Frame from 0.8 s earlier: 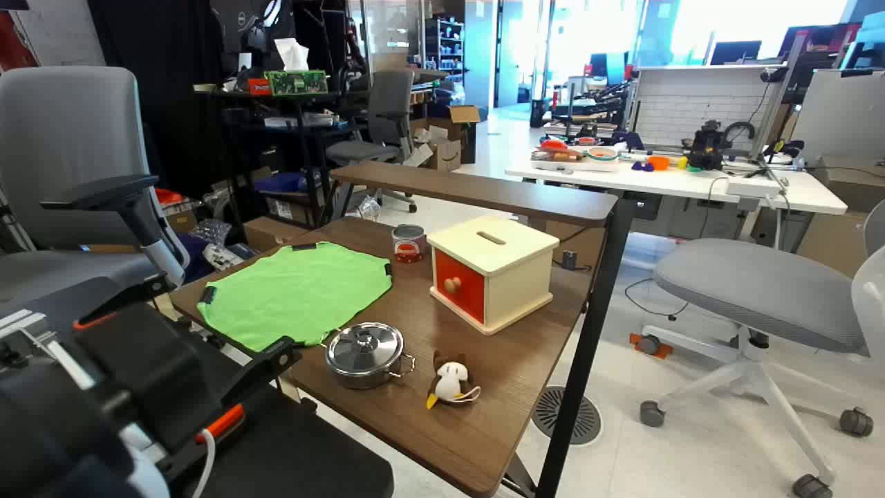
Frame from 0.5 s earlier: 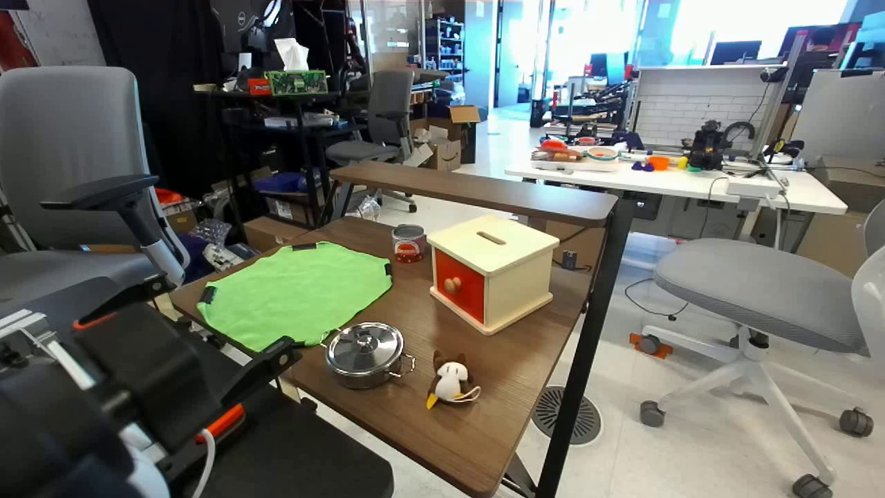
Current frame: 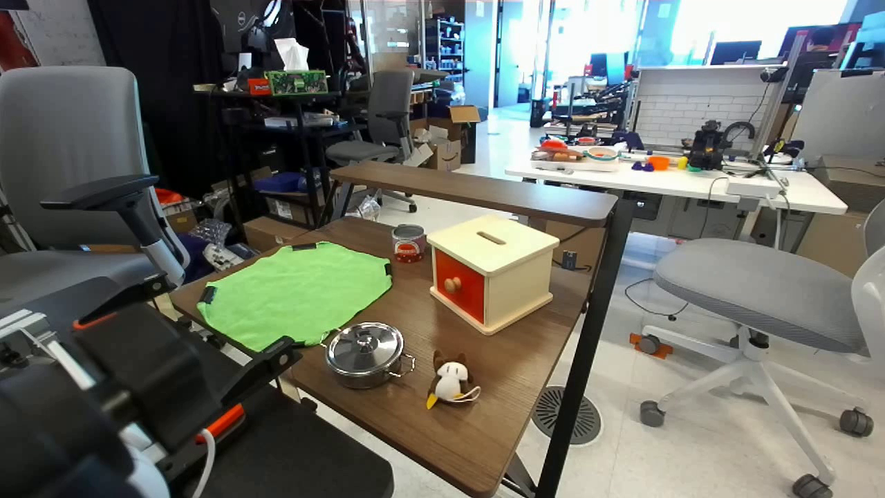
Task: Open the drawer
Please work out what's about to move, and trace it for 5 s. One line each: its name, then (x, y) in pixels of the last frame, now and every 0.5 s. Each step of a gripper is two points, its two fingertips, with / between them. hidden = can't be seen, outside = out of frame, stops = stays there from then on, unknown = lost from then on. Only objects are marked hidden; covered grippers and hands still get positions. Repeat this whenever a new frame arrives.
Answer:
black robot gripper: outside outside (134, 73)/(201, 54) (211, 148)/(272, 141) (314, 216)/(363, 224) (365, 241)/(404, 256) (389, 255)/(424, 274) (414, 270)/(443, 292) (430, 279)/(456, 300) (440, 288)/(458, 301) (442, 292)/(452, 300)

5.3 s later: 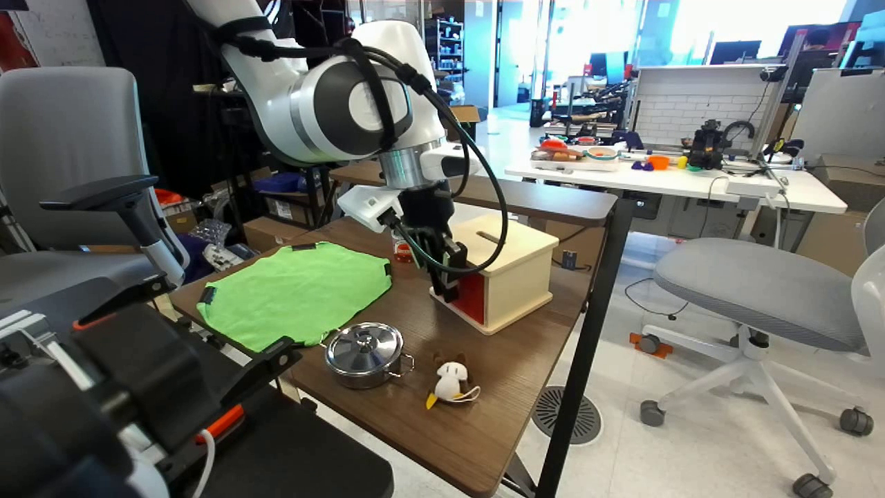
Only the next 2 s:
red-fronted wooden drawer: (480, 278) (467, 284) (448, 293) (445, 295) (441, 296)
black robot gripper: (442, 292)/(451, 300) (426, 301)/(434, 309) (404, 311)/(412, 320) (371, 312)/(394, 327) (339, 313)/(376, 335)

